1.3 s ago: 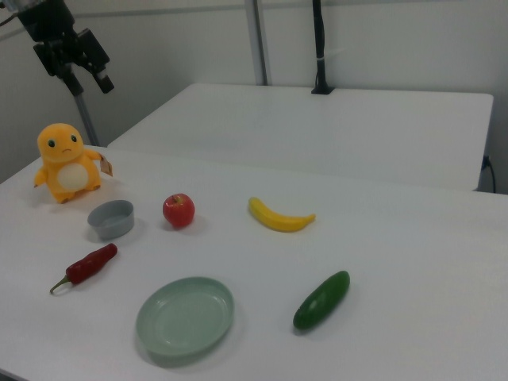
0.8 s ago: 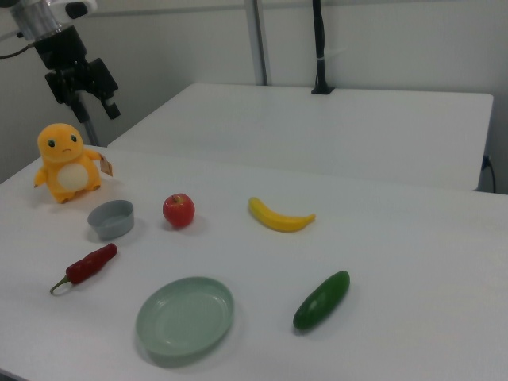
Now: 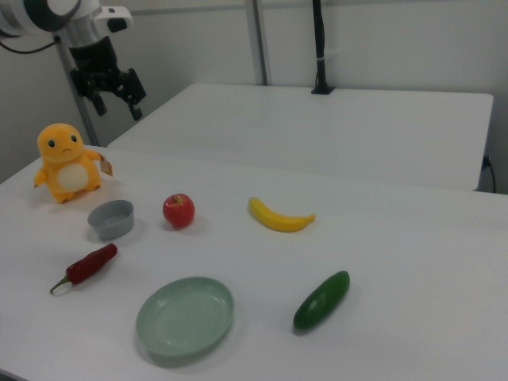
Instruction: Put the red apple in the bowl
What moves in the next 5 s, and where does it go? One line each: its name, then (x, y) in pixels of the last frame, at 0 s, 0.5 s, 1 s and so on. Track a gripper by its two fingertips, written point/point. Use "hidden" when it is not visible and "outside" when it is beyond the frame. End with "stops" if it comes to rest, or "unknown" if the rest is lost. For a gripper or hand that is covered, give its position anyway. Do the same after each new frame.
red apple: (179, 210) (179, 210) (179, 210) (179, 210) (179, 210) (179, 210) (178, 202) (177, 193) (171, 183) (145, 169) (123, 161)
gripper: (140, 118)/(107, 114) (172, 121)/(141, 116) (188, 158)/(159, 152) (190, 185)/(162, 180) (190, 203)/(163, 202) (191, 204)/(163, 203) (192, 208)/(169, 208) (192, 207)/(169, 208) (186, 176)/(163, 177) (163, 153)/(138, 154) (136, 159)/(111, 160)

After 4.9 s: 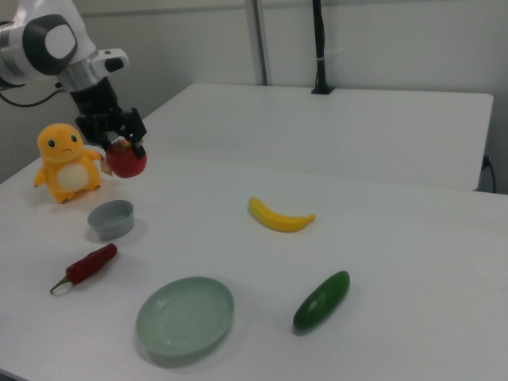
red apple: (126, 158) (116, 169) (106, 179) (104, 190) (108, 201) (111, 211) (112, 215) stops
gripper: (143, 156)/(118, 157) (119, 166)/(94, 164) (120, 177)/(96, 173) (118, 191)/(95, 186) (120, 201)/(98, 197) (125, 211)/(103, 207) (127, 212)/(102, 208) (127, 204)/(101, 199) (130, 174)/(104, 169) (133, 155)/(109, 146) (145, 166)/(123, 151)

